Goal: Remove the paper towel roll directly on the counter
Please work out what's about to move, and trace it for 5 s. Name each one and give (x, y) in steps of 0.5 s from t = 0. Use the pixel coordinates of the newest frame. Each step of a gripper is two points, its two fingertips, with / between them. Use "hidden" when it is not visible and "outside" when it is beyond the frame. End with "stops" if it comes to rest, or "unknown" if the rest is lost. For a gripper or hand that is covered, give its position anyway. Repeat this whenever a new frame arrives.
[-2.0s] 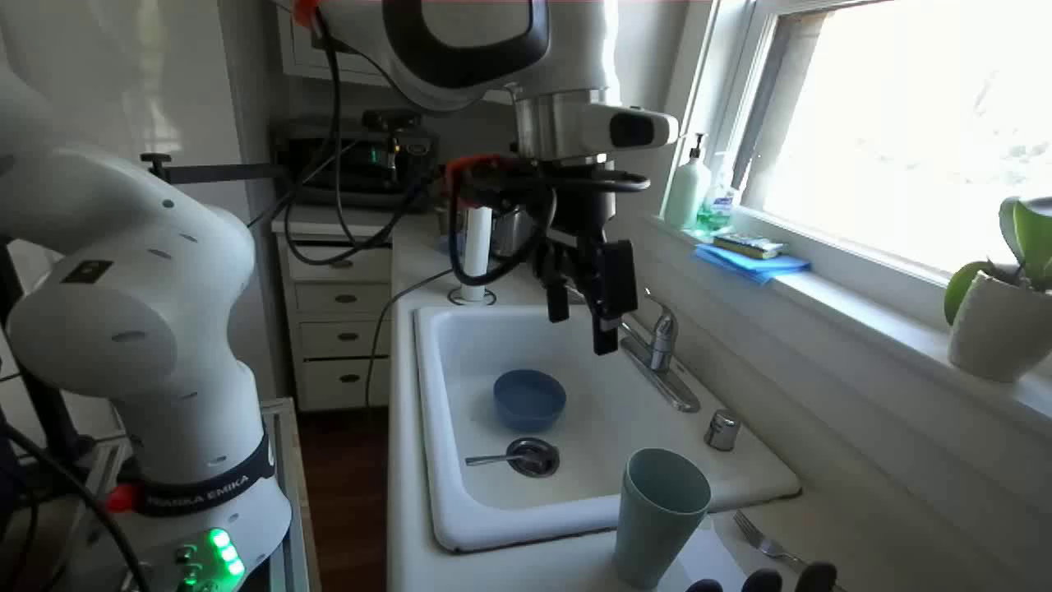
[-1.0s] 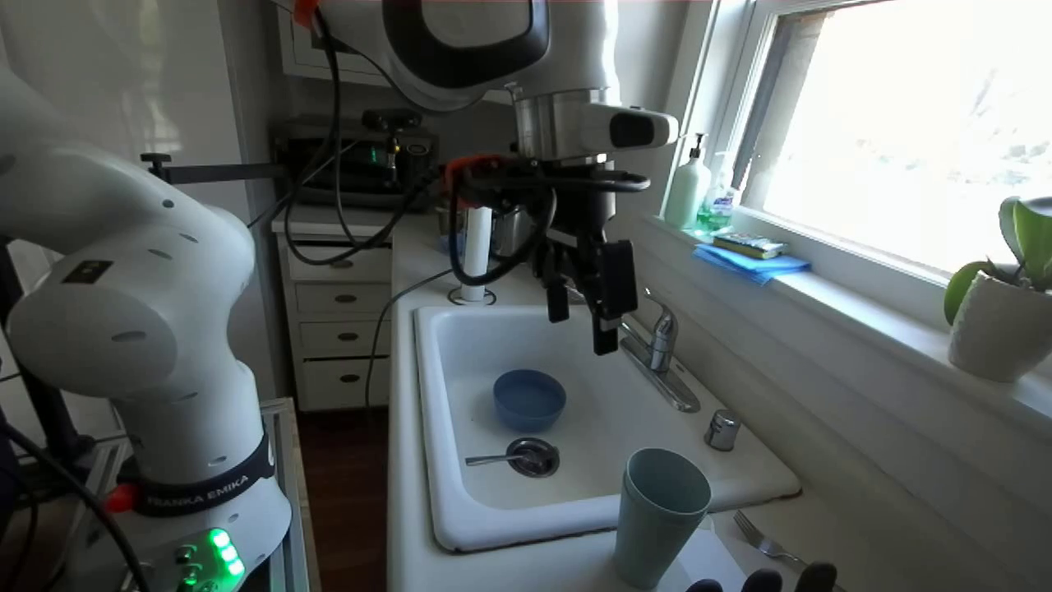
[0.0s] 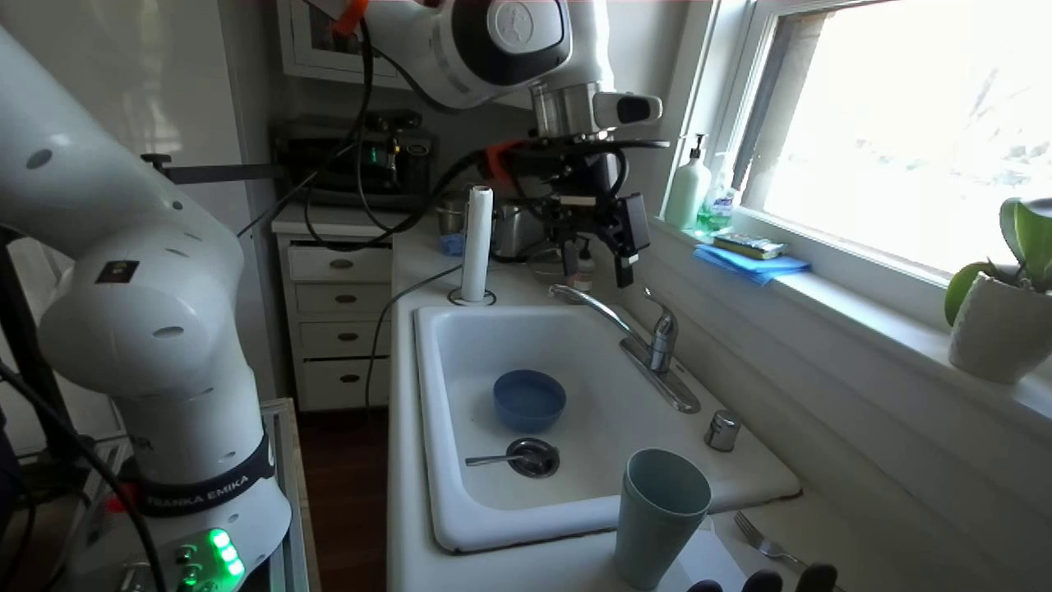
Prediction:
gripper: (626, 285)/(577, 275) (628, 286)/(579, 276) (628, 286)/(579, 276) (629, 285)/(579, 275) (648, 226)/(597, 226) (603, 210)/(559, 199) (595, 210)/(552, 197) (595, 210)/(552, 197) (567, 199)/(526, 187) (552, 186)/(514, 175) (552, 190)/(514, 179)

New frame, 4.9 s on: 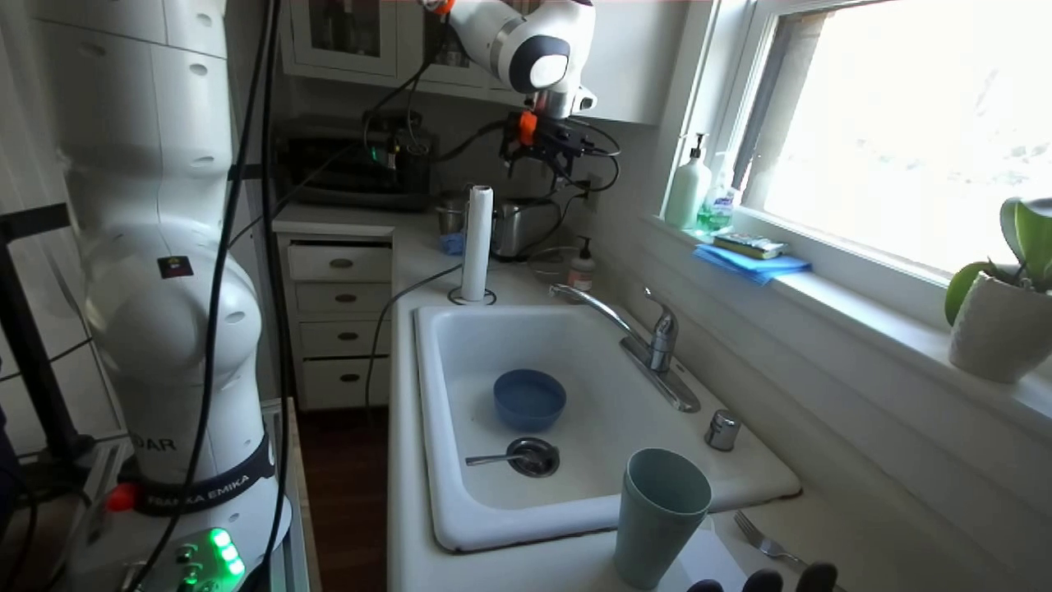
gripper: (552, 189)/(514, 178) (544, 194)/(508, 181) (524, 194)/(491, 178) (515, 202)/(483, 184) (512, 205)/(481, 188) (512, 205)/(485, 191) (519, 201)/(489, 186) (521, 205)/(491, 190) (514, 200)/(499, 192) (505, 194)/(504, 193) (503, 193)/(503, 192)

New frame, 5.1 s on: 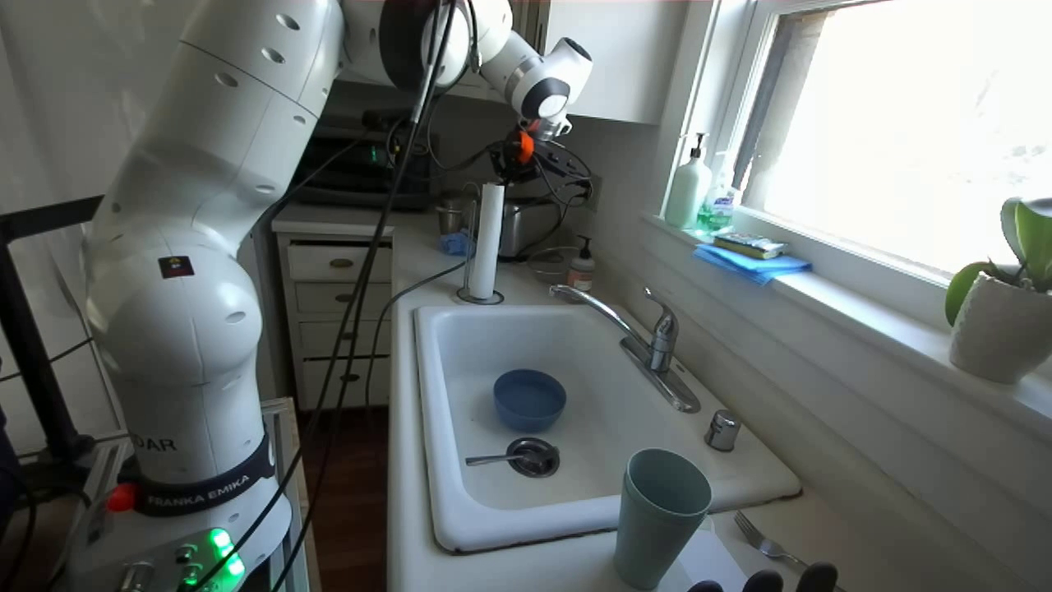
white paper towel roll: (487, 240) (487, 231) (487, 223) (487, 212) (489, 197) (492, 185) (493, 170) (494, 151) (501, 133) (510, 130) (515, 142)
gripper: (503, 192)/(502, 192) (502, 184)/(501, 183) (501, 171)/(501, 170) (497, 159)/(497, 159) (499, 140)/(499, 140) (504, 128)/(504, 128) (506, 115)/(505, 115) (506, 93)/(506, 93) (514, 72)/(513, 72) (520, 59)/(520, 60) (530, 67)/(530, 67)

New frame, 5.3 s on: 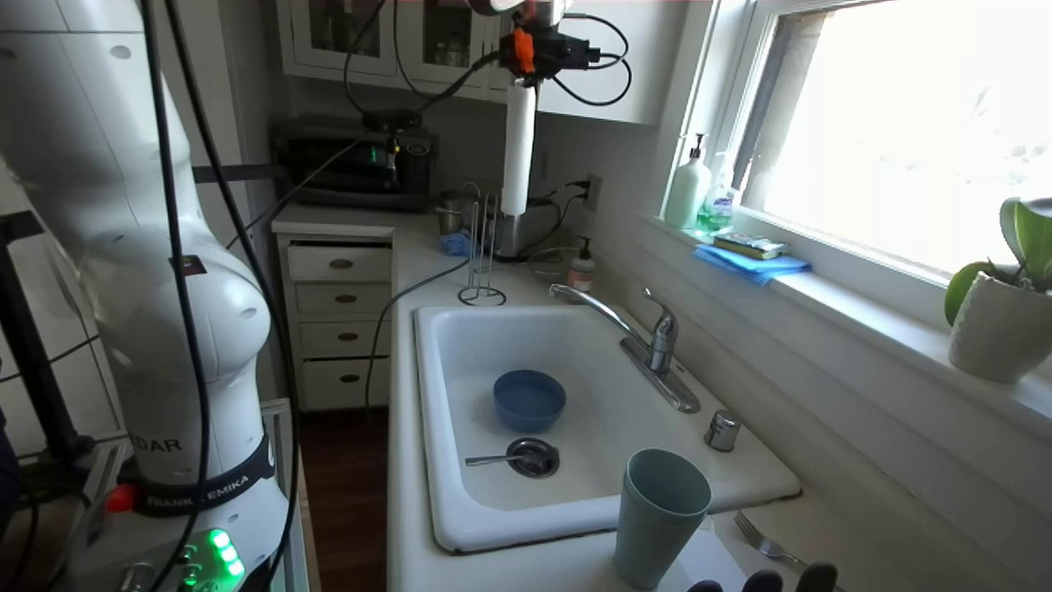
white paper towel roll: (518, 150) (529, 187) (534, 205) (529, 215) (524, 224) (523, 233) (526, 242) stops
gripper: (536, 92)/(535, 92) (552, 133)/(551, 132) (559, 153)/(558, 153) (554, 167)/(553, 166) (549, 170)/(549, 170) (546, 188)/(546, 188) (550, 195)/(549, 195) (549, 198)/(548, 198) (556, 200)/(544, 198) (570, 191)/(540, 187) (575, 178)/(540, 174)

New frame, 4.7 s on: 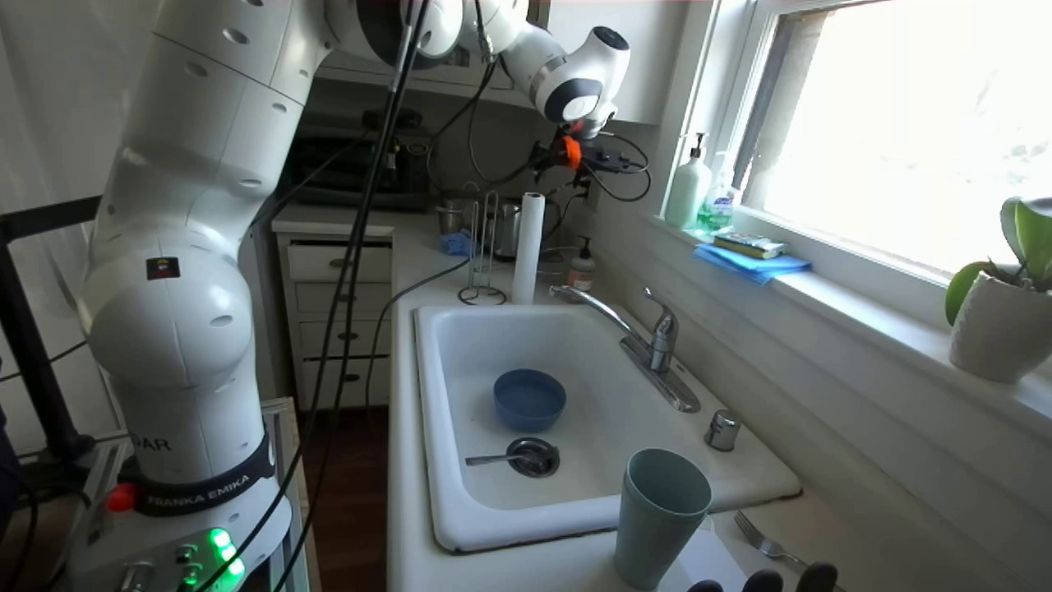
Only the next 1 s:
gripper: (574, 187)/(539, 182) (575, 171)/(538, 167) (566, 153)/(527, 147)

